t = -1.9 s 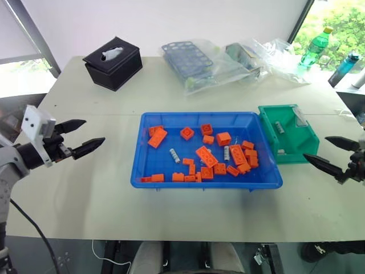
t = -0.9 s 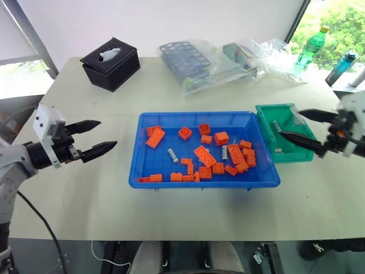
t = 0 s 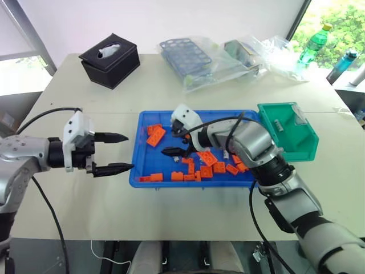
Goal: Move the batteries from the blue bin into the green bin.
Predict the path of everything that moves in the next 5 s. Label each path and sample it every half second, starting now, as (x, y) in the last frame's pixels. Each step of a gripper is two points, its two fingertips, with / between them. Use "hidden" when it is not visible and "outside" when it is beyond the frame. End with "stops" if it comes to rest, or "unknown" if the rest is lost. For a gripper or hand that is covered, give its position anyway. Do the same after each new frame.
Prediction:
grey battery: (174, 155) (173, 155) (187, 147) (267, 108) (273, 119) (280, 130) (282, 135) (282, 135) (282, 135) hidden (282, 135)
long orange brick: (206, 156) (206, 156) (207, 156) (211, 156) (209, 156) (207, 156) (200, 154) (182, 149) (165, 145) (159, 148) (158, 148)
left gripper: (128, 139)/(134, 166) (132, 135)/(138, 163) (136, 136)/(141, 163) (144, 135)/(149, 163) (147, 133)/(152, 161) (150, 131)/(155, 160) (152, 130)/(157, 159) (154, 130)/(159, 159) (155, 129)/(160, 158) (156, 133)/(160, 162) (159, 133)/(163, 162)
right gripper: (172, 132)/(161, 151) (176, 145)/(168, 162) (189, 145)/(186, 150) (267, 108)/(264, 112) (249, 122)/(240, 130) (231, 135)/(216, 148) (217, 142)/(200, 156) (199, 137)/(185, 150) (181, 133)/(169, 145) (208, 132)/(194, 142) (218, 143)/(202, 149)

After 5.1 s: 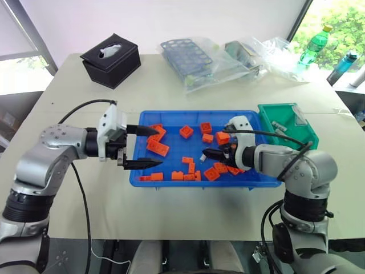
grey battery: (205, 156) (205, 156) (203, 150) (224, 139) (273, 121) (278, 142) stops
grey battery: hidden hidden hidden hidden (226, 152) (226, 152) (227, 152) (230, 151) (227, 150) (223, 150) (217, 149)
right gripper: (218, 146)/(202, 151) (208, 148)/(196, 163) (205, 144)/(193, 158) (226, 141)/(223, 144) (276, 118)/(270, 121) (281, 117)/(263, 123) (232, 148)/(217, 156) (230, 146)/(214, 154) (230, 144)/(215, 151) (226, 151)/(212, 158) (217, 148)/(213, 150)

